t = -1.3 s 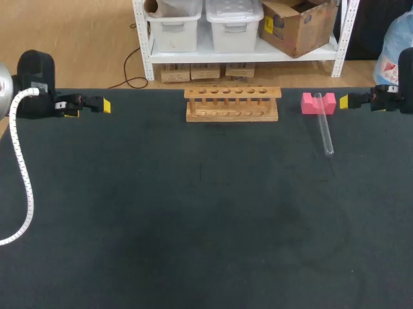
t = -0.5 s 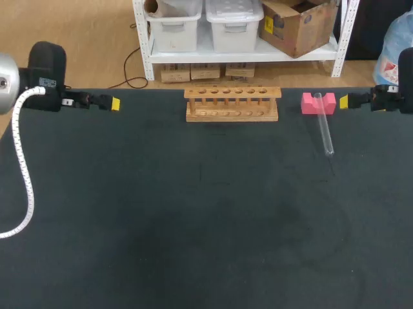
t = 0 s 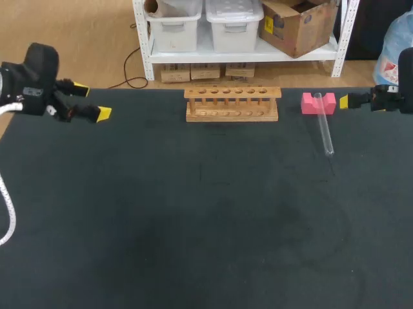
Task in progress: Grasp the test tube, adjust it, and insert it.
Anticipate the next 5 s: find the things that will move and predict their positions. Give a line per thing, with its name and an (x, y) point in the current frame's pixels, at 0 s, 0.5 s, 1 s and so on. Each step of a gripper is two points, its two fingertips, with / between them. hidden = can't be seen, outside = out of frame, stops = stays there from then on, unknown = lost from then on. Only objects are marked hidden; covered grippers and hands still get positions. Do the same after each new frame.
robot's left gripper: (86, 93)/(107, 112) (93, 83)/(103, 109) (110, 83)/(117, 106) (115, 79)/(120, 102) (118, 78)/(121, 100) stops
robot's right gripper: (343, 104)/(372, 106) (343, 104)/(372, 106) (343, 104)/(372, 106) (343, 104)/(372, 106) (343, 104)/(372, 106) (343, 104)/(372, 106) (311, 90)/(341, 92) (309, 96)/(342, 96) (318, 104)/(354, 101) (314, 111)/(351, 106) (309, 117)/(346, 114)

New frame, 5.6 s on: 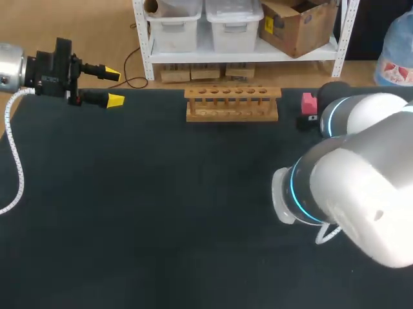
clear glass test tube: (324, 125) (324, 125) (324, 125) (324, 125) (324, 125) (324, 125) (326, 125) (326, 117) (319, 105) (290, 95) (264, 98)
robot's right gripper: (305, 121)/(340, 119) (307, 123)/(341, 122) (308, 125)/(341, 123) (317, 125)/(336, 124) (316, 127)/(331, 125) (319, 127)/(331, 126) (321, 128)/(328, 127) (320, 122)/(327, 122) (319, 107)/(327, 108) (288, 96)/(296, 97) (262, 101)/(270, 102)

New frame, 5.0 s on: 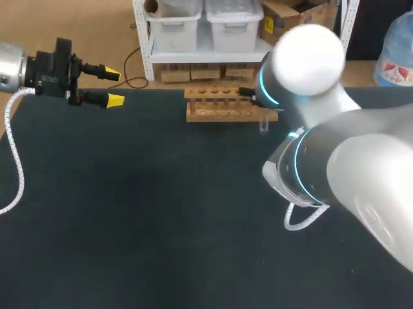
clear glass test tube: (264, 98) (254, 102) (254, 108) (254, 108) (255, 107) (255, 107) (252, 103) (254, 89) (260, 64) (262, 45) (261, 41)
robot's right gripper: (262, 101)/(270, 102) (252, 106)/(260, 107) (252, 110)/(260, 111) (253, 112)/(260, 113) (252, 105)/(260, 105) (251, 108)/(258, 107) (250, 108)/(258, 107) (249, 90)/(257, 90) (253, 62)/(261, 63) (258, 49)/(266, 50) (256, 46)/(264, 47)

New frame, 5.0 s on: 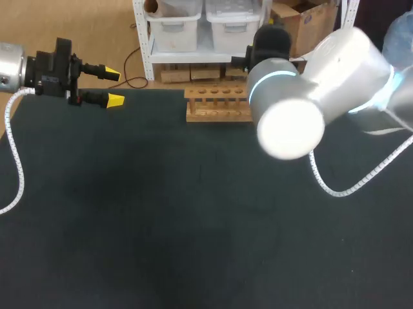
clear glass test tube: (261, 41) (260, 44) (258, 46) (258, 47) (258, 49) (257, 50) (257, 54) (255, 60) (255, 67) (253, 73) (253, 75)
robot's right gripper: (256, 46)/(264, 47) (252, 48)/(261, 49) (254, 50)/(262, 50) (254, 50)/(262, 50) (253, 52)/(261, 53) (252, 54)/(260, 55) (253, 58)/(261, 58) (250, 65)/(258, 66) (249, 71)/(257, 72) (248, 78)/(256, 80) (249, 79)/(257, 80)

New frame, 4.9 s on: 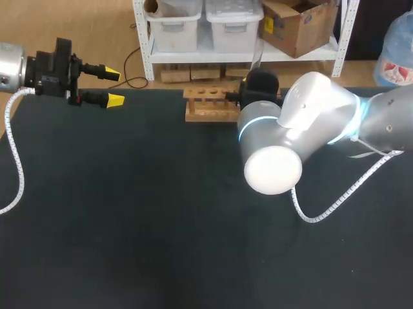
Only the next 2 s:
robot's right gripper: (249, 80)/(256, 81) (248, 78)/(256, 79) (244, 77)/(260, 78) (245, 72)/(262, 73) (244, 66)/(265, 68)

